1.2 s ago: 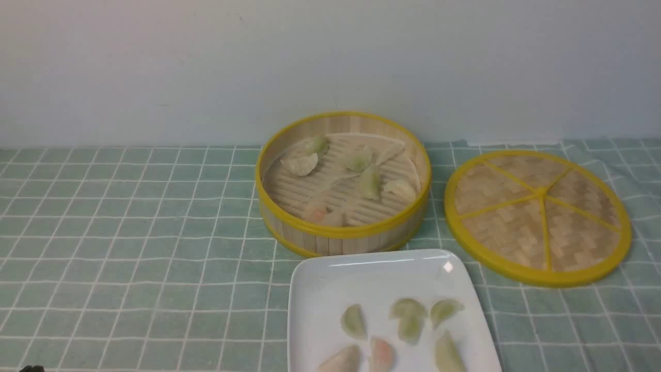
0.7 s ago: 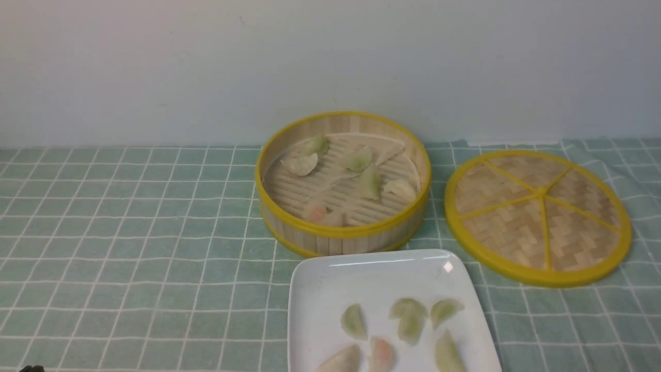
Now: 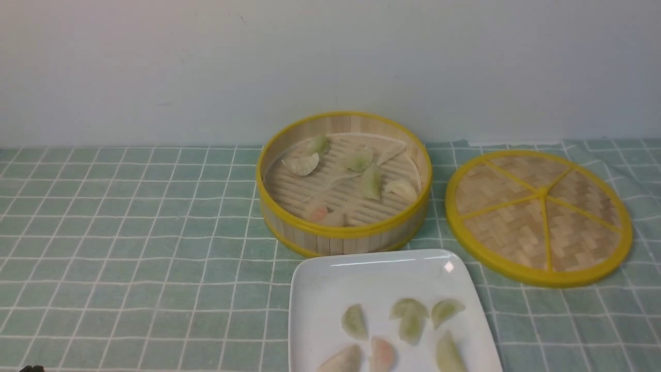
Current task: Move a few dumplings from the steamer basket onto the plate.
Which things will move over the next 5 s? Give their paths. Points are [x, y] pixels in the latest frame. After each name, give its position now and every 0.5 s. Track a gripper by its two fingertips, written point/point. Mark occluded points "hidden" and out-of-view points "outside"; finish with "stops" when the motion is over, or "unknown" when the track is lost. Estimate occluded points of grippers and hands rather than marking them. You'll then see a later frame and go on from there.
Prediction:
green dumpling: [371, 183] [371, 183] [371, 183] [371, 183] [371, 183] [371, 183] hidden hidden [359, 316] stops
robot's right gripper: outside outside [542, 135]/[542, 135] [391, 120]/[396, 118] [348, 178]/[378, 166] [358, 185]/[372, 179] [392, 198]/[409, 189] [384, 301]/[403, 286] [403, 212]/[416, 205] [644, 224]/[644, 224] outside

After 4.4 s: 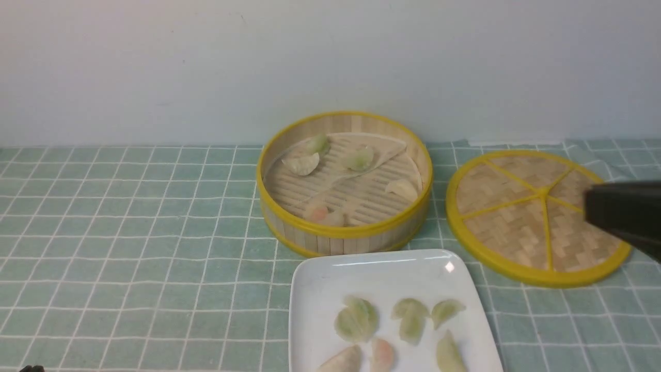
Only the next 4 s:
robot's right gripper: [591, 205]/[591, 205] outside outside outside outside stops

